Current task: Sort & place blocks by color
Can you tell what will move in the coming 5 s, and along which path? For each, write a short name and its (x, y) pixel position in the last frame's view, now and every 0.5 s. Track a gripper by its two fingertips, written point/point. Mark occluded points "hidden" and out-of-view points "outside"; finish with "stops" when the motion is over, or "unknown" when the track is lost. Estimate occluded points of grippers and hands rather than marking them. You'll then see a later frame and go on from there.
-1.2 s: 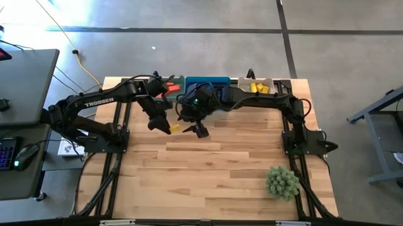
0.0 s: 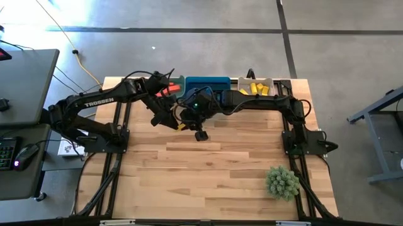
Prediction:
yellow block: (181, 126) hidden hidden (235, 93) (249, 97) (253, 96) (255, 96) (255, 96) (255, 97) hidden hidden
robot's left gripper: (178, 127)/(177, 129) (181, 117)/(181, 119) (182, 103)/(183, 106) (184, 95)/(185, 97) (186, 90)/(187, 93) (186, 89)/(187, 91) (188, 85)/(189, 88) (186, 94)/(187, 98) (171, 114)/(171, 119) (163, 127)/(162, 131) (162, 130)/(162, 134)
robot's right gripper: (182, 129)/(181, 128) (194, 121)/(194, 120) (216, 98)/(216, 97) (237, 85)/(238, 84) (251, 91)/(252, 90) (251, 91)/(254, 89) (242, 82)/(244, 80) (228, 85)/(229, 83) (217, 103)/(219, 100) (213, 120)/(214, 117) (218, 123)/(219, 119)

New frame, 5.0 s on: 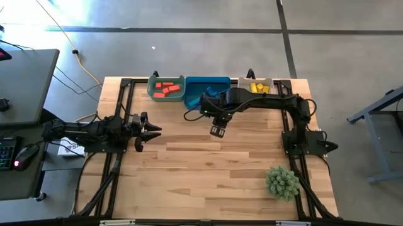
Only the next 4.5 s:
robot's right gripper: (218, 123)/(219, 119) (232, 113)/(233, 109) (246, 117)/(248, 114) (250, 121)/(251, 118) (252, 120)/(253, 118) (255, 117)/(256, 115) stops

